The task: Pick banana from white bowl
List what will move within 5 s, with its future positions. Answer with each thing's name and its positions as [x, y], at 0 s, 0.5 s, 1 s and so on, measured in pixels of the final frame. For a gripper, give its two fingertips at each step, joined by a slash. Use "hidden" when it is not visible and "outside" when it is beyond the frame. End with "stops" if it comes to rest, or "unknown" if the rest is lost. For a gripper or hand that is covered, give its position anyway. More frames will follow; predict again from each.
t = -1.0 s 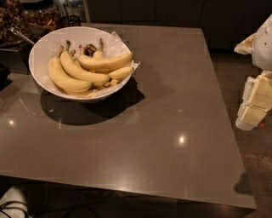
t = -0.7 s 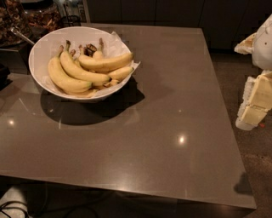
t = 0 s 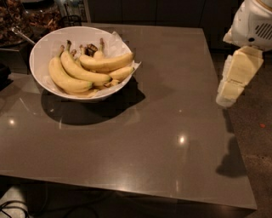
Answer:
robot gripper: [224, 103]/[225, 39] [199, 83]/[208, 27] [190, 80]/[201, 25] [170, 76]/[180, 22] [150, 72]/[158, 20] [133, 68]/[140, 19] [123, 64]/[127, 20] [117, 65]/[121, 25] [111, 66]/[116, 30] [108, 67]/[112, 34] [107, 68]/[110, 38]

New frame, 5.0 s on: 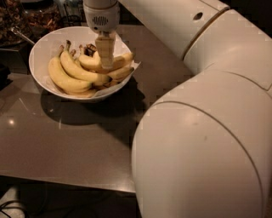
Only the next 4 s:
yellow banana: [105, 62] [105, 62] [105, 62] [106, 62] [108, 61] [112, 60] [116, 60] [118, 66] [121, 73]
robot gripper: [107, 68]/[110, 38] [107, 71]/[109, 47] [107, 72]/[107, 57] [107, 72]/[107, 58] [110, 72]/[111, 58] [116, 74]/[117, 59] [121, 75]/[123, 60] [122, 83]/[125, 66] [123, 90]/[126, 73]

